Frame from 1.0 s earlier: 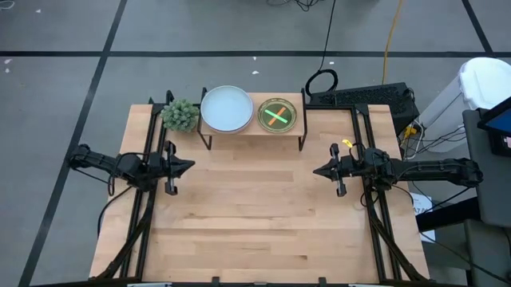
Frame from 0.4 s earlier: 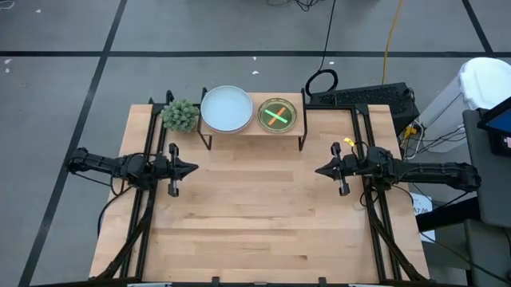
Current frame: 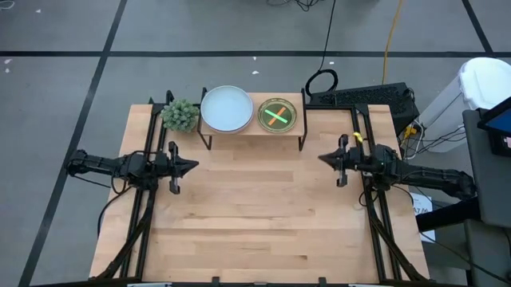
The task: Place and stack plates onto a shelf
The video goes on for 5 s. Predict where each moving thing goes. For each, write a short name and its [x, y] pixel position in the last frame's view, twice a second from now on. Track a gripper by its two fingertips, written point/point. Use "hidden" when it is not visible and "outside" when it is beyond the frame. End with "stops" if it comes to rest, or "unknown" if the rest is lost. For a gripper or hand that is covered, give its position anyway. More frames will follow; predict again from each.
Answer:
robot's right gripper: [317, 160]/[317, 160] [320, 161]/[320, 161] [320, 170]/[320, 170] stops

